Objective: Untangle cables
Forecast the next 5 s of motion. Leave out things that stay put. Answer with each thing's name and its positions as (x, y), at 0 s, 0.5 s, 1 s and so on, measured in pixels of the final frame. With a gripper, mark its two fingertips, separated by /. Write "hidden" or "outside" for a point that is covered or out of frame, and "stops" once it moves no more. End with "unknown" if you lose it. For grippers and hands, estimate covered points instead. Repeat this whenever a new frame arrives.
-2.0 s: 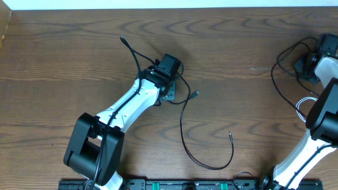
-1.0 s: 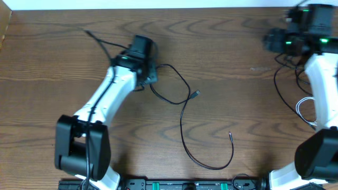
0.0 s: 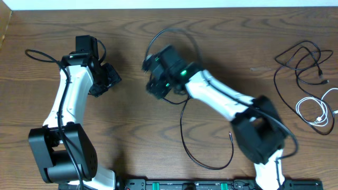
short black cable: (189, 115) (189, 115) (189, 115) (164, 76) (169, 58) (181, 84) (191, 98) (193, 100) (186, 95) (178, 89) (169, 86)
robot's left gripper: (105, 89)/(117, 80) (105, 90)/(117, 82) (103, 93)/(119, 82) (101, 95)/(122, 80) (101, 95)/(122, 80) (101, 94)/(121, 79) (101, 93)/(121, 79) (115, 80)/(118, 79) (146, 81)/(150, 80) (157, 89)/(159, 89) (157, 89)/(159, 89)
robot's right gripper: (148, 90)/(158, 79) (142, 99)/(149, 89) (149, 93)/(149, 93) (142, 34)/(142, 34) (168, 14)/(168, 14) (178, 64)/(178, 64) (196, 80)/(196, 80) (206, 93)/(214, 92) (218, 118)/(231, 122) (208, 101)/(216, 104) (192, 86)/(203, 90)

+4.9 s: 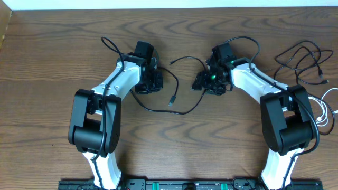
short black cable: (169, 86) (167, 85) (170, 86) (162, 85) (158, 84) (157, 84) (157, 85) (163, 88) (190, 75) (237, 60) (266, 67)
robot's left gripper: (157, 89)/(159, 89) (167, 89)/(169, 88) (189, 96)/(190, 96) (164, 76)/(165, 76) (161, 72)/(163, 72) (175, 75)/(176, 74) (180, 80)/(181, 80) (180, 81)/(181, 80) (159, 55)/(163, 54) (143, 72)/(148, 69) (141, 76)/(153, 71)
robot's right gripper: (193, 87)/(204, 91) (189, 84)/(200, 88) (190, 85)/(200, 88) (184, 86)/(196, 87) (180, 86)/(193, 86) (173, 89)/(184, 88) (179, 89)/(185, 89) (184, 90)/(184, 90) (199, 72)/(199, 72) (274, 47)/(274, 47) (286, 48)/(314, 57)

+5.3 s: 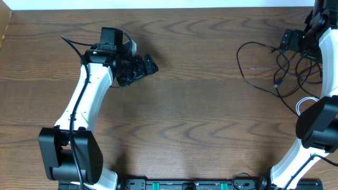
robot's left gripper: (137, 78)/(157, 69) (137, 78)/(157, 69) (131, 68)/(154, 61) (101, 97)/(132, 110) (94, 112)/(124, 120) (71, 102)/(100, 98) (100, 107)/(128, 107) (103, 107)/(131, 109) stops
robot's right gripper: (283, 48)/(311, 57) (283, 48)/(311, 57) (283, 48)/(311, 57) (283, 48)/(310, 57) (283, 48)/(310, 57) (283, 48)/(310, 57) (283, 48)/(310, 57) (283, 48)/(310, 57) (283, 48)/(310, 57) (254, 41)/(293, 39) (251, 118)/(283, 117)

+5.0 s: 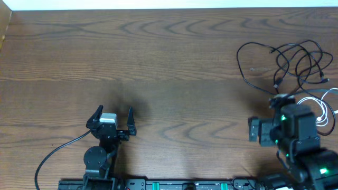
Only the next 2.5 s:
robot's right gripper: (251, 118)/(283, 117) (245, 100)/(275, 97) (249, 107)/(280, 104) stops

